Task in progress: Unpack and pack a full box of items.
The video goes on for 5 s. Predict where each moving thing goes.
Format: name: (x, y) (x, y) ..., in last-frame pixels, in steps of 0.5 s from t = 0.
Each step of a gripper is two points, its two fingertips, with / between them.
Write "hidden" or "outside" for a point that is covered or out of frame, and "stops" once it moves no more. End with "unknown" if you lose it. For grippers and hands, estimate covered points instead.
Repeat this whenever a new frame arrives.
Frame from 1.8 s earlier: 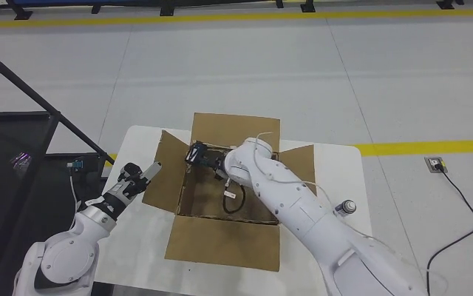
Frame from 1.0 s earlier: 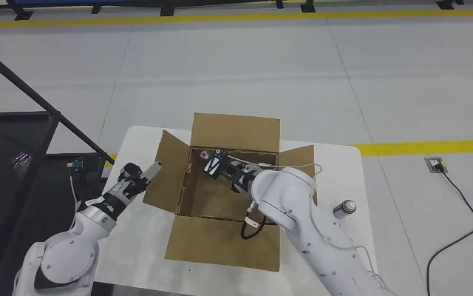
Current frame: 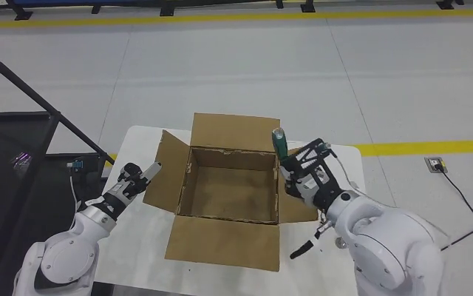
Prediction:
green-handled ratchet wrench: (284, 158) (304, 176) (324, 194) (330, 206) (325, 214) (321, 223) (318, 225) (316, 227) stops
robot's right gripper: (281, 165)/(282, 165) (341, 182)/(342, 182) (332, 201)/(333, 201) (321, 215)/(321, 215) (316, 227)/(317, 227) (317, 226)/(317, 226) (315, 226)/(316, 226) (310, 229)/(316, 230) (308, 223)/(321, 226) (327, 183)/(354, 193) (295, 197)/(322, 197)

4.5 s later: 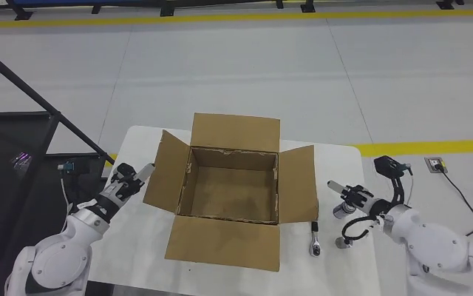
cardboard box: (231, 192) (231, 192) (228, 190) (218, 186) stops
robot's right gripper: (327, 183)/(354, 193) (295, 197)/(322, 197) (281, 206)/(310, 202) (266, 201)/(297, 197) (294, 210)/(330, 204) (295, 237)/(336, 226) (293, 228)/(328, 225) (299, 227)/(326, 226) (303, 226)/(322, 226) (306, 227)/(321, 226) (310, 226)/(315, 226)

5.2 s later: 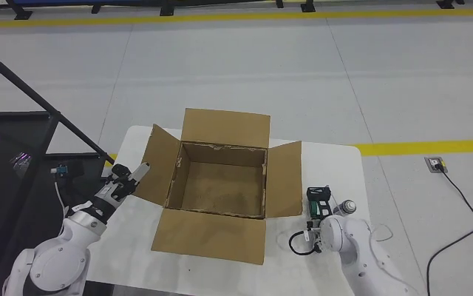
green-handled ratchet wrench: (316, 223) (344, 178) (302, 141) (273, 158) (244, 174) (226, 185) (226, 188) (226, 191) stops
robot's left gripper: (124, 168)/(148, 165) (123, 168)/(148, 164) (112, 170)/(134, 165) (100, 176)/(121, 170) (100, 179)/(121, 174) (113, 173)/(135, 171) stops
robot's right gripper: (313, 222)/(314, 222) (340, 179)/(342, 179) (295, 143)/(297, 142) (224, 164)/(226, 163) (221, 176)/(222, 175) (222, 179)/(223, 178) (220, 183)/(221, 183) (225, 194)/(226, 193) (219, 196)/(233, 185) (206, 177)/(221, 166) (192, 168)/(208, 156)

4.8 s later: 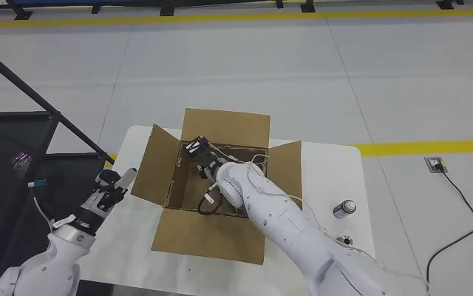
silver metal socket: (344, 242) (344, 242) hidden (344, 242) (344, 242) (344, 242) (344, 242) (350, 228) (328, 190) (279, 158) hidden
robot's right gripper: (196, 168)/(211, 157) (216, 169)/(236, 158) (285, 155)/(337, 155) (323, 191)/(373, 195) (331, 223)/(374, 225) (324, 235)/(365, 236) (328, 236)/(354, 238) (340, 228)/(352, 229) (348, 175)/(364, 176) (235, 153)/(246, 145) (227, 186)/(236, 178)

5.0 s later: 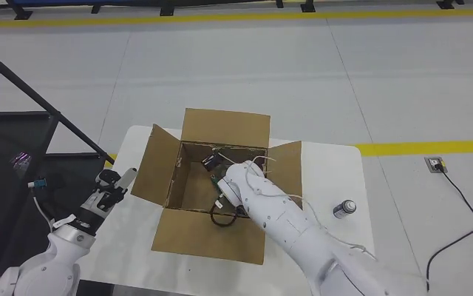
small spray can: (344, 209) (344, 209) (344, 209) (344, 209) (344, 209) (344, 209) (344, 209) (343, 208) (336, 168) (261, 156) hidden
robot's right gripper: (227, 186)/(236, 178) (224, 190)/(237, 180) (216, 178)/(230, 168) (206, 167)/(222, 156) (254, 165)/(276, 157) (327, 191)/(377, 202) (330, 199)/(373, 213) (334, 201)/(357, 208) (340, 166)/(353, 169) (248, 145)/(259, 139) (227, 170)/(236, 163)

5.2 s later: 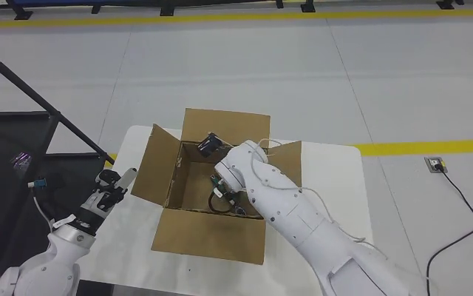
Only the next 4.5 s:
robot's left gripper: (113, 173)/(135, 171) (113, 173)/(135, 171) (113, 173)/(135, 171) (113, 173)/(135, 171) (113, 173)/(135, 171) (113, 173)/(135, 171) (119, 177)/(139, 172) (149, 173)/(166, 176) (182, 184)/(201, 193) (189, 185)/(210, 191)
robot's right gripper: (227, 173)/(235, 166) (228, 174)/(236, 167) (229, 177)/(237, 171) (219, 177)/(242, 161) (203, 158)/(229, 142) (194, 168)/(234, 142) (192, 159)/(234, 138) (236, 147)/(272, 137) (294, 160)/(317, 163) (273, 170)/(283, 164)

